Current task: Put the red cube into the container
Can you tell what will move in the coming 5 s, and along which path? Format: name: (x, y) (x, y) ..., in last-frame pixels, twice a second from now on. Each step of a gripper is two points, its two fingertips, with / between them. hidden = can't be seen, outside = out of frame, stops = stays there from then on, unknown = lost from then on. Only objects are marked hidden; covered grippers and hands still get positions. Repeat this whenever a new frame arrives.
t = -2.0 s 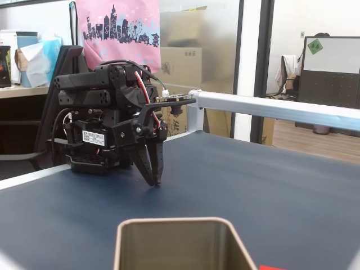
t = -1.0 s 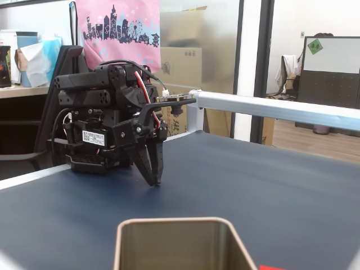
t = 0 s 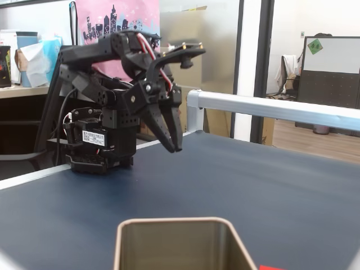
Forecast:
beige metal container: (182, 249) (182, 249) (182, 249) (182, 249) (181, 249) (174, 250) (172, 251) stops
gripper: (174, 154)/(175, 154) (180, 135)/(180, 135) (197, 156)/(218, 153) (231, 201)/(284, 187) (238, 269)/(294, 250) outside outside outside outside outside outside

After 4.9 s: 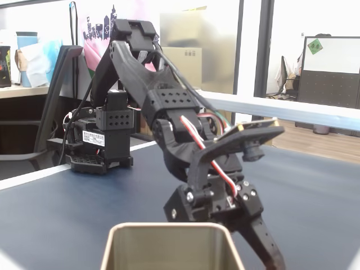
red cube: hidden hidden hidden hidden hidden hidden hidden (299, 246) (290, 192) (232, 156) (184, 178)
gripper: outside outside outside outside outside outside outside outside (293, 203)/(308, 198) (212, 173)/(232, 170) (156, 202)/(182, 199)

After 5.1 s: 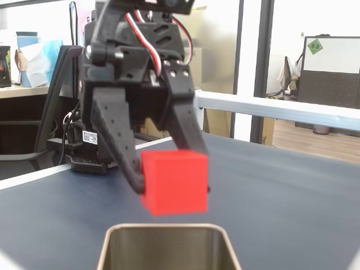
red cube: (174, 182) (175, 201) (175, 206) hidden hidden hidden hidden hidden hidden hidden hidden
gripper: (156, 211)/(183, 208) (155, 233)/(183, 230) (153, 237)/(184, 233) (155, 233)/(218, 224) (156, 230)/(251, 217) (159, 230)/(246, 217) (251, 153)/(251, 153) (237, 141)/(238, 141) (189, 176)/(189, 176) (158, 182)/(158, 182) (152, 181)/(152, 181)

